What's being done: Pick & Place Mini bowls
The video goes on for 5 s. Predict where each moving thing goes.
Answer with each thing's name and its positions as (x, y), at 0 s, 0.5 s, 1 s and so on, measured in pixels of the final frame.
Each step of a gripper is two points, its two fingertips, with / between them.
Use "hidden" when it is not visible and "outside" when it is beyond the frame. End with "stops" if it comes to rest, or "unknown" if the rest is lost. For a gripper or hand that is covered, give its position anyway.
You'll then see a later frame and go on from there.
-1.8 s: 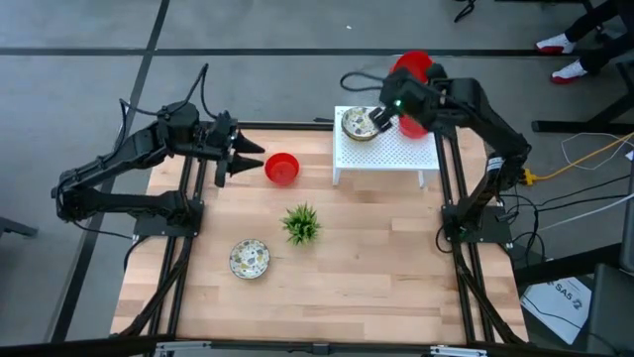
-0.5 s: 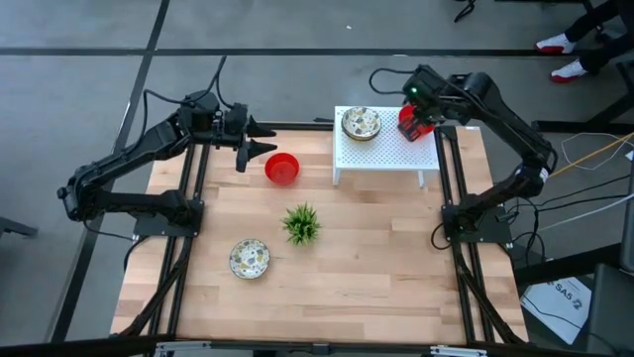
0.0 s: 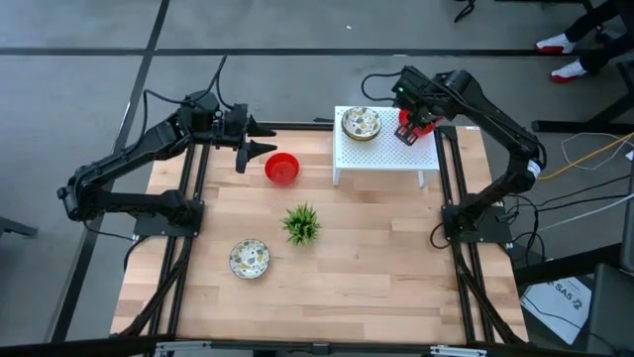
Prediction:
robot's right gripper: (417, 118)/(417, 118) (418, 110)/(418, 110) (415, 104)/(415, 104) (414, 102)/(414, 102) (414, 105)/(414, 105) (407, 122)/(407, 122) (408, 122)/(408, 122) (405, 124)/(408, 122) (400, 128)/(405, 123) (391, 121)/(396, 117) (371, 139)/(375, 134)

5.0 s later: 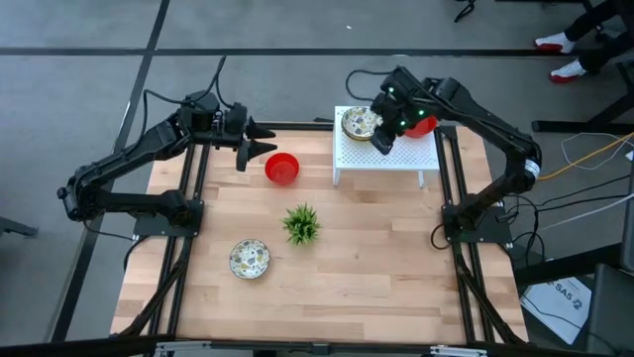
robot's left gripper: (275, 135)/(276, 146) (276, 136)/(277, 147) (279, 144)/(283, 156) (278, 162)/(279, 174) (279, 173)/(279, 184) (280, 174)/(279, 184) (280, 180)/(280, 180) (279, 180)/(279, 180) (273, 178)/(273, 178) (277, 185)/(277, 185) (275, 191)/(275, 191)
robot's right gripper: (371, 139)/(375, 134) (361, 164)/(363, 158) (361, 192)/(363, 185) (353, 196)/(355, 190) (350, 194)/(352, 188) (350, 194)/(352, 188) (350, 194)/(352, 188) (346, 193)/(348, 186) (318, 176)/(318, 168) (303, 187)/(301, 170) (299, 187)/(294, 168)

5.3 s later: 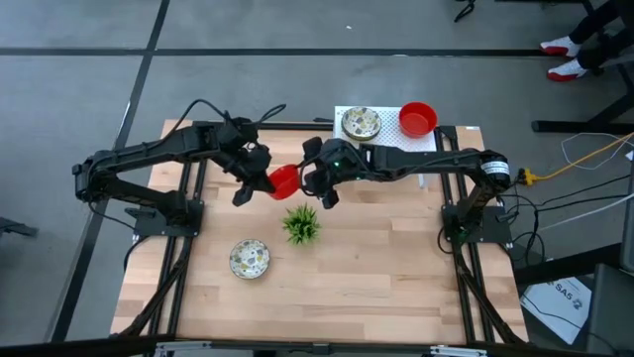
red mini bowl: (283, 181) (285, 176) (287, 170) (290, 166) (298, 162) (332, 117) (386, 84) (417, 84) (436, 96) (437, 99) (440, 99)
robot's left gripper: (275, 191)/(275, 191) (281, 187)/(281, 187) (281, 186)/(280, 188) (282, 183)/(281, 189) (285, 159)/(283, 168) (262, 119)/(266, 128) (258, 110)/(264, 118) stops
robot's right gripper: (300, 184)/(295, 166) (301, 185)/(295, 167) (300, 181)/(297, 171) (301, 178)/(301, 178) (304, 178)/(304, 178) (328, 139)/(328, 139) (373, 100)/(374, 100) (399, 94)/(400, 94) (420, 107)/(421, 106) (421, 109)/(421, 109) (424, 103)/(424, 103)

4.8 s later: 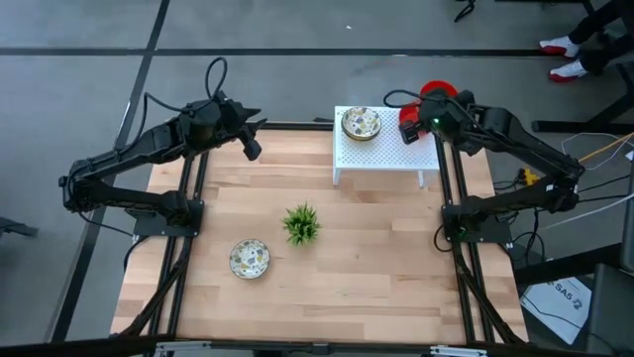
red mini bowl: (438, 100) (442, 98) (443, 99) (434, 104) (424, 109) (419, 114) stops
robot's right gripper: (421, 106)/(421, 106) (427, 101)/(427, 101) (430, 100)/(430, 100) (422, 102)/(422, 101) (411, 103)/(412, 103) (409, 113)/(409, 113) (405, 112)/(406, 112) (404, 113)/(407, 112) (405, 114)/(411, 111) (396, 115)/(398, 113) (394, 142)/(396, 139)

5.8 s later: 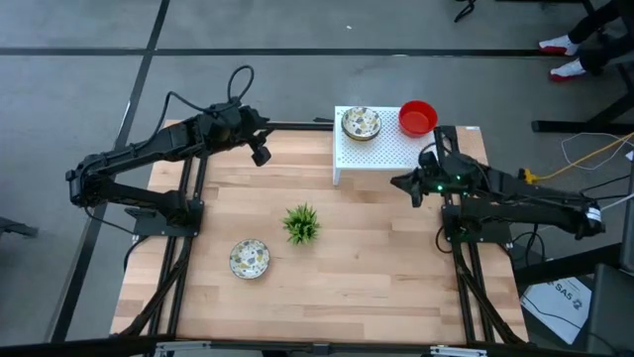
robot's left gripper: (269, 120)/(274, 128) (271, 126)/(275, 133) (271, 126)/(275, 133) (272, 130)/(276, 137) (272, 142)/(276, 150) (275, 158)/(277, 166) (277, 178)/(277, 186) (273, 206)/(271, 215) (259, 236)/(255, 245) (250, 245)/(247, 254) (248, 244)/(247, 253)
robot's right gripper: (391, 179)/(392, 178) (392, 189)/(392, 187) (391, 197)/(391, 195) (390, 202)/(391, 200) (391, 212)/(390, 209) stops

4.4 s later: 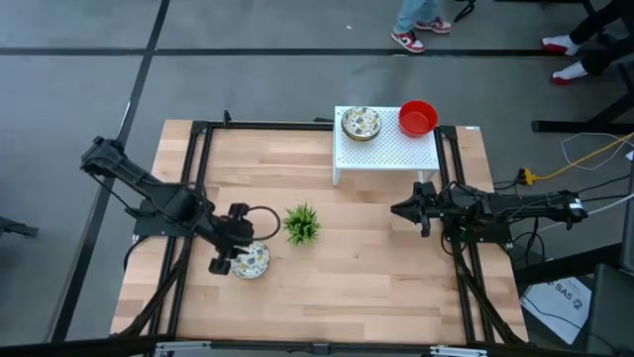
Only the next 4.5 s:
floral patterned mini bowl: (249, 259) (249, 259) (249, 259) (249, 259) (249, 259) (249, 258) (252, 259) (260, 265) (268, 272) (283, 275)
robot's left gripper: (252, 243)/(250, 252) (248, 242)/(247, 251) (249, 257)/(247, 266) (249, 272)/(247, 280) (255, 271)/(253, 280) (252, 273)/(249, 282) (252, 273)/(251, 278) (258, 281)/(258, 282) (265, 291)/(265, 292) (284, 296)/(284, 296)

